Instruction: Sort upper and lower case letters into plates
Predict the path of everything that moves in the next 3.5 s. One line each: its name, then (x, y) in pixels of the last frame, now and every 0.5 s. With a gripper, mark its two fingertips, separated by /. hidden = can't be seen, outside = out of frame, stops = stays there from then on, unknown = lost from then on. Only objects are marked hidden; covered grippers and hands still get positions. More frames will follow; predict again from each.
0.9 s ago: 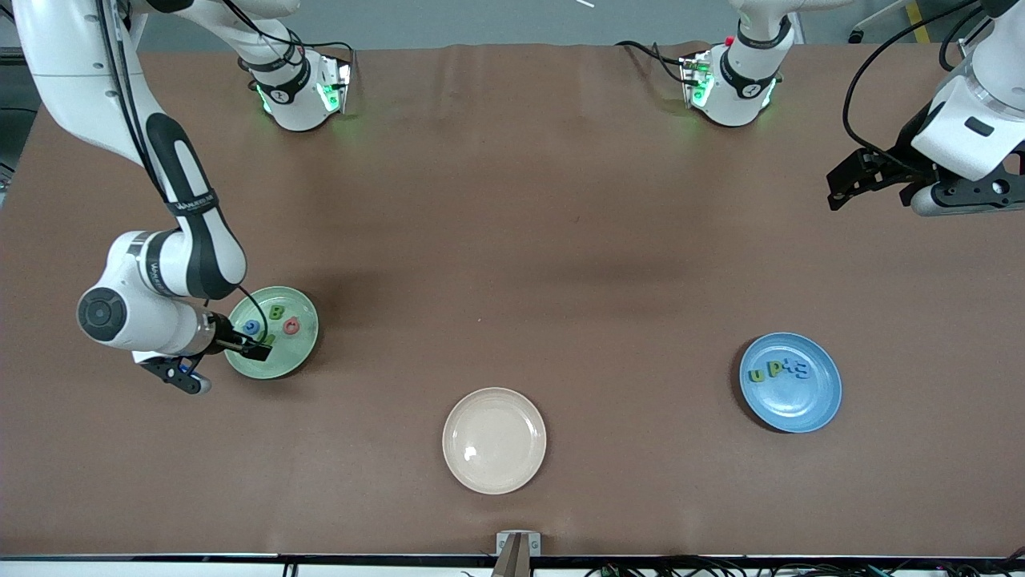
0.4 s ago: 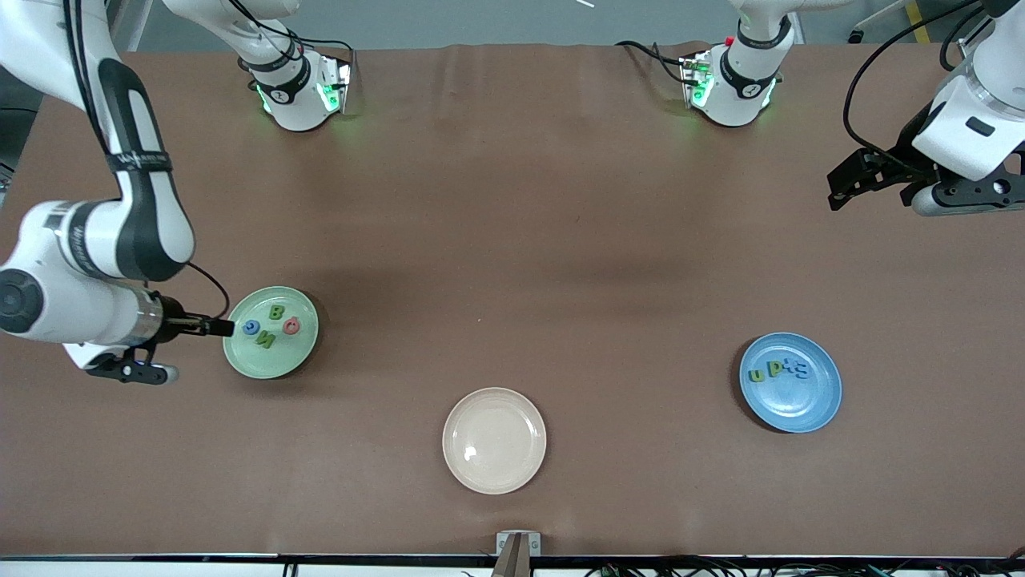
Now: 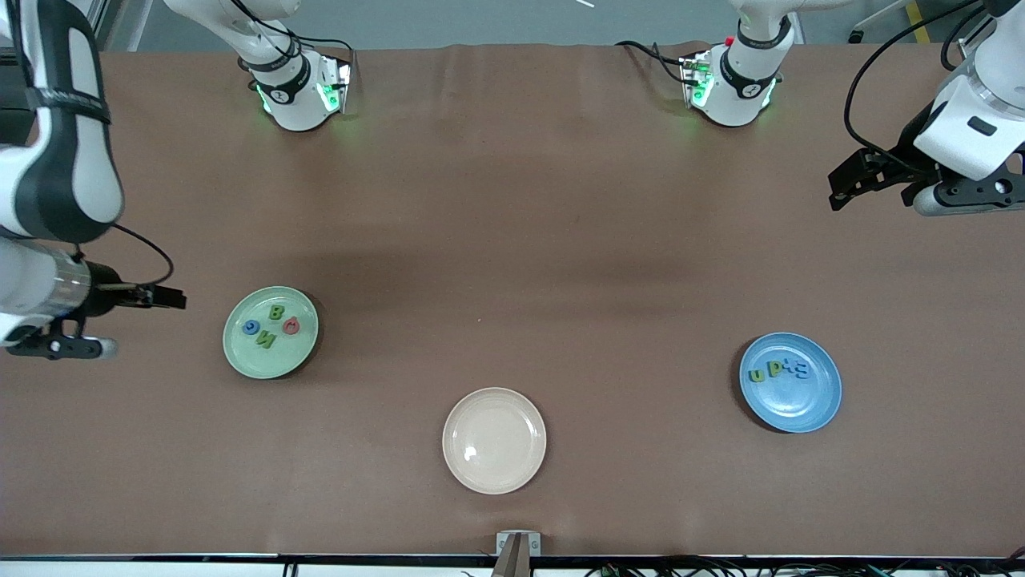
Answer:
robot's left gripper: (834, 206)/(900, 202) (845, 203)/(912, 198) (869, 208)/(935, 200) (862, 207)/(929, 200) stops
robot's right gripper: (129, 300)/(181, 302) (87, 289)/(144, 291) (86, 293)/(144, 294) (88, 273)/(148, 272) (78, 247)/(140, 246) (56, 221)/(121, 220) (59, 218)/(124, 217) (60, 209)/(125, 207)

